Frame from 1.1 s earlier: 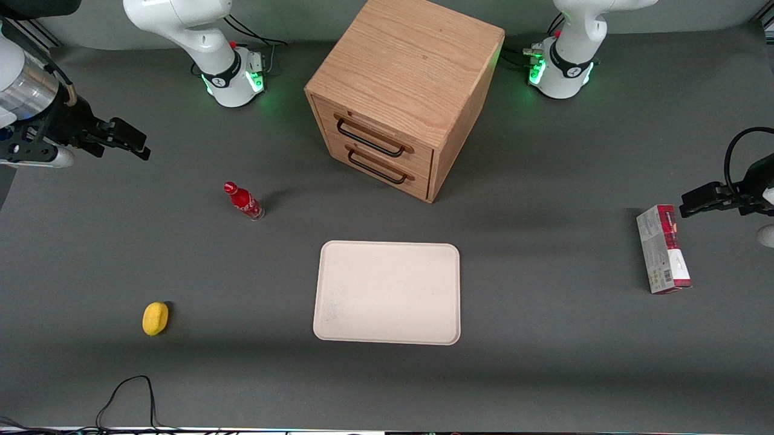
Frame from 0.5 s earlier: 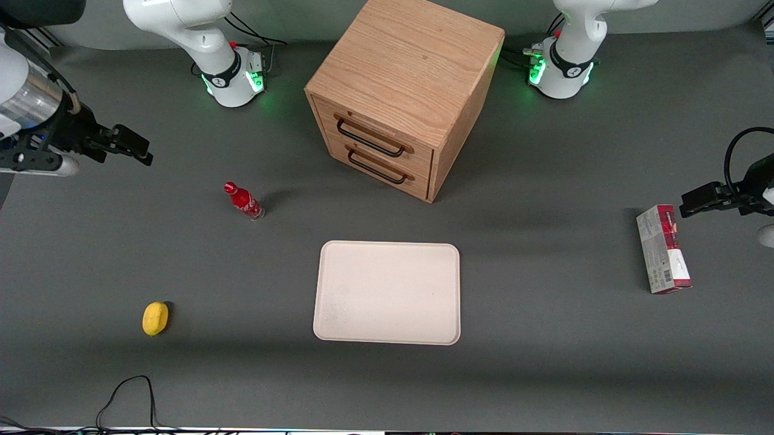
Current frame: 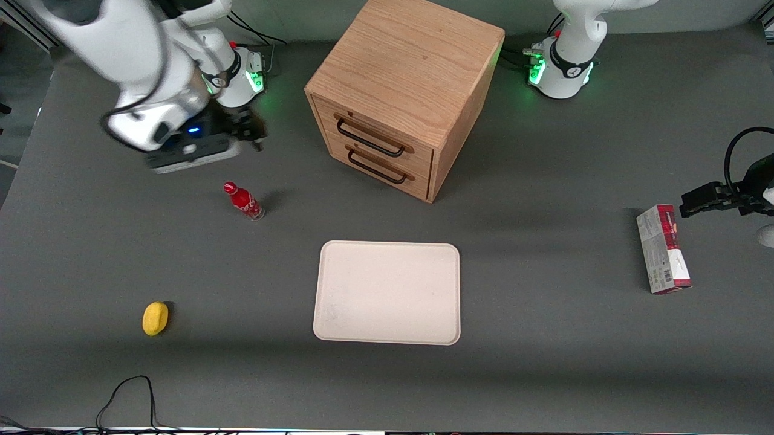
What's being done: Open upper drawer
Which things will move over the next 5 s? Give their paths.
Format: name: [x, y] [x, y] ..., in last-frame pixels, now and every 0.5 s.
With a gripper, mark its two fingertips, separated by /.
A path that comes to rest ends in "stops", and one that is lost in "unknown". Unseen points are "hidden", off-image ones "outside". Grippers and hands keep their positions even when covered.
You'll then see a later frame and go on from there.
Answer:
upper wooden drawer with black handle: [395, 99] [395, 99] [395, 99] [395, 99] [395, 99] [395, 99] [391, 106] [381, 123] [356, 163] [347, 178] [347, 178]
gripper: [218, 157]/[263, 145] [314, 130]/[344, 97] [333, 151]/[356, 116] [343, 173]/[363, 141] [346, 174]/[366, 142] [344, 169]/[364, 137] [346, 175]/[365, 143] [332, 203]/[351, 170] [297, 247]/[321, 215] [282, 264]/[308, 231] [188, 268]/[229, 235]

